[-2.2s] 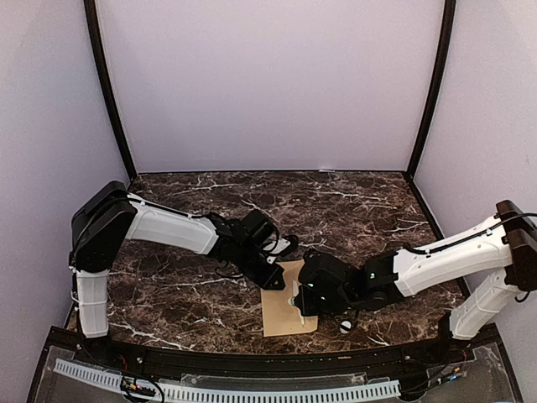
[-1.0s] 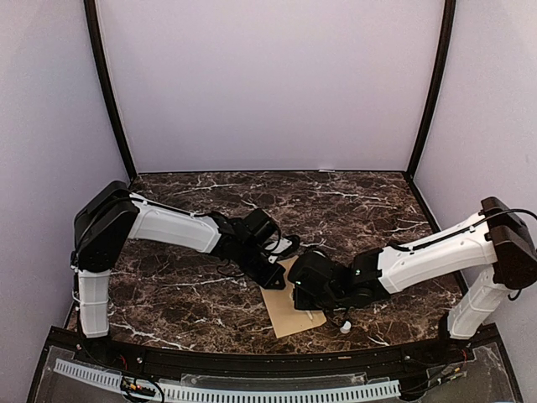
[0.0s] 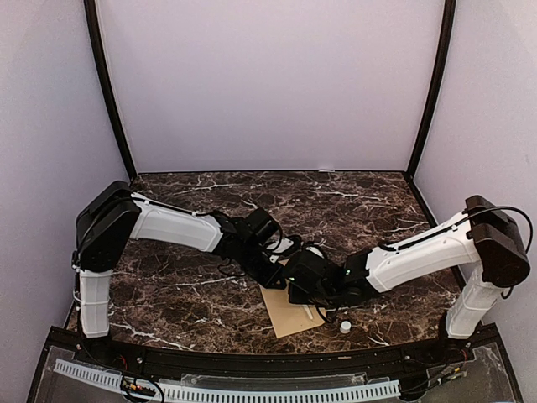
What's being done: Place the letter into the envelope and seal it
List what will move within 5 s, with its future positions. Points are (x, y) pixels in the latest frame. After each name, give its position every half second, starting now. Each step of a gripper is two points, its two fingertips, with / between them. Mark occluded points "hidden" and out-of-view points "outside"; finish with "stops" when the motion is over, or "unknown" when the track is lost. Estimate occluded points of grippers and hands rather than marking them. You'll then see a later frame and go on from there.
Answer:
green and white glue stick: hidden (300, 281) (300, 291) (300, 298) (300, 300) hidden hidden hidden (300, 285) (304, 290) (310, 296)
robot's left gripper: (283, 287)/(283, 287) (274, 275)/(276, 277) (275, 278)/(276, 279) (275, 278)/(276, 279) (275, 279)/(277, 280) (275, 280)/(277, 281) (275, 280)/(277, 281) (275, 279)/(277, 281) (266, 258)/(273, 262) (262, 260)/(272, 267) (266, 268)/(273, 274)
robot's right gripper: (293, 287)/(301, 287) (295, 284)/(302, 285) (295, 296)/(303, 295) (298, 303)/(305, 303) (296, 304)/(303, 303) (293, 298)/(300, 298) (291, 291)/(298, 292) (289, 288)/(296, 288) (294, 287)/(301, 287) (302, 295)/(309, 295) (307, 299)/(313, 298)

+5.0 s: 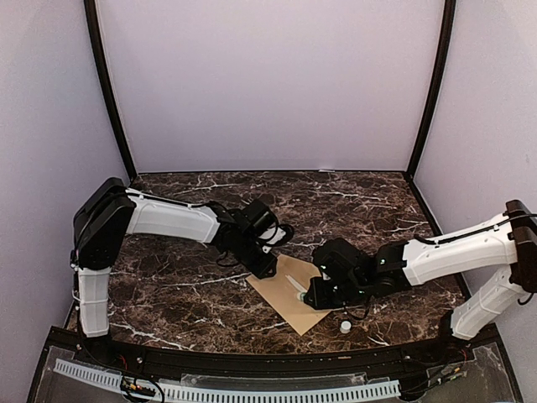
green and white glue stick: (310, 296) (305, 292) (299, 288) (295, 284) (300, 286) (308, 295) (309, 300) (305, 299) (300, 294) (295, 285) (297, 281)
robot's right gripper: (307, 299)/(313, 298) (305, 300)/(311, 300) (296, 293)/(303, 293) (290, 285)/(297, 285) (294, 287)/(301, 287) (303, 299)/(309, 299) (306, 305)/(313, 305) (300, 303)/(307, 303) (297, 298)/(304, 298) (294, 290)/(300, 291) (290, 282)/(297, 282)

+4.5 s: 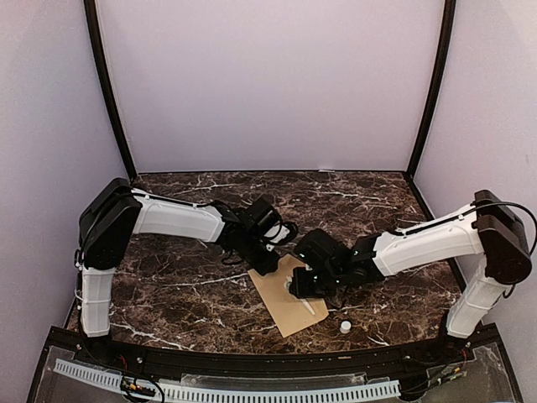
green and white glue stick: (295, 285) (297, 280) (303, 290) (307, 301) (306, 302) (301, 297) (300, 289) (301, 281) (303, 273) (324, 261) (323, 236)
robot's left gripper: (270, 266)/(275, 271) (271, 266)/(275, 270) (271, 266)/(275, 271) (271, 266)/(275, 270) (271, 266)/(275, 271) (271, 266)/(275, 271) (271, 266)/(276, 270) (271, 266)/(276, 271) (269, 264)/(275, 269) (247, 230)/(264, 236) (274, 234)/(286, 228)
robot's right gripper: (293, 289)/(299, 289) (290, 282)/(297, 282) (297, 286)/(304, 286) (304, 307)/(311, 306) (303, 306)/(310, 305) (299, 301)/(306, 301) (294, 291)/(301, 291) (290, 284)/(297, 284) (297, 276)/(304, 276) (323, 263)/(329, 264) (323, 235)/(326, 235)

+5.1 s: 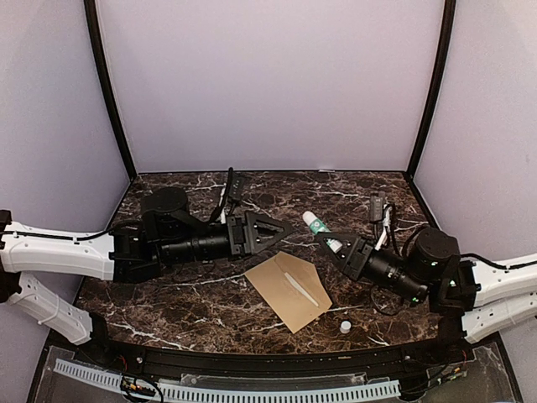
green and white glue stick: (322, 232) (302, 233) (297, 236) (294, 238) (290, 242) (291, 244) (291, 246) (291, 246) (290, 241) (273, 242) (251, 247)
robot's left gripper: (281, 236)/(291, 229) (295, 238)/(304, 227) (302, 230)/(306, 221) (302, 227)/(304, 223) (299, 234)/(302, 230) (304, 239)/(308, 236) (306, 239)/(309, 236) (310, 244)/(315, 240) (309, 244)/(314, 240) (308, 246)/(312, 243) (264, 253)/(269, 252)
robot's right gripper: (318, 235)/(322, 235) (298, 237)/(302, 235) (292, 241)/(297, 239) (290, 244)/(296, 242) (300, 261)/(310, 255) (296, 273)/(303, 268) (296, 271)/(299, 269) (287, 270)/(291, 269) (288, 264)/(292, 263) (284, 267)/(295, 264) (314, 252)/(330, 253)

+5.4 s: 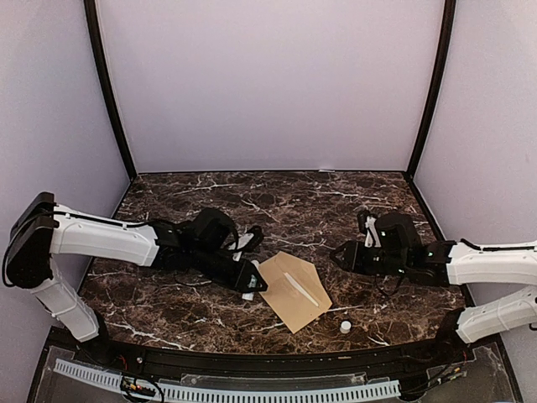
green and white glue stick: (251, 280) (259, 285) (260, 285) (261, 285) (273, 267) (284, 264) (285, 269) stops
robot's left gripper: (260, 286)/(265, 287) (266, 292)/(271, 294) (266, 293)/(271, 295) (268, 293)/(273, 295) (280, 273)/(285, 275) (292, 271)/(297, 272) (291, 277)/(296, 278) stops
robot's right gripper: (331, 255)/(343, 258) (324, 273)/(332, 274) (309, 280)/(316, 281) (296, 295)/(300, 295) (297, 297)/(300, 297) (297, 299)/(300, 299) (298, 293)/(301, 293) (303, 294)/(303, 294) (295, 286)/(295, 286) (302, 289)/(303, 289) (306, 294)/(306, 294)

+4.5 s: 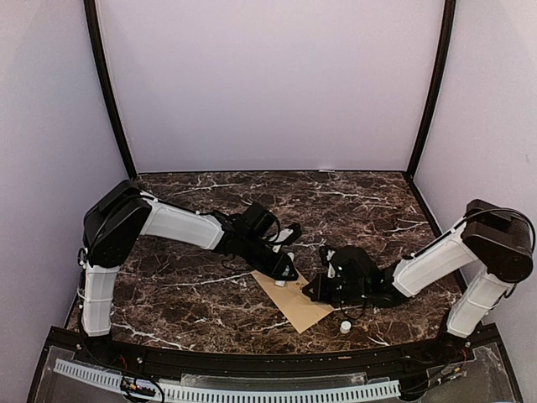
green and white glue stick: (285, 269) (285, 269) (285, 269) (280, 263) stops
robot's left gripper: (291, 277)/(295, 279) (290, 277)/(295, 279) (290, 277)/(295, 278) (284, 267)/(289, 269) stops
robot's right gripper: (304, 290)/(304, 290) (305, 293)/(305, 293) (291, 284)/(291, 284) (292, 286)/(293, 287) (293, 288)/(293, 288) (290, 281)/(290, 281) (291, 279)/(291, 279) (298, 292)/(298, 292) (301, 293)/(301, 293) (293, 280)/(293, 280) (299, 285)/(300, 286)

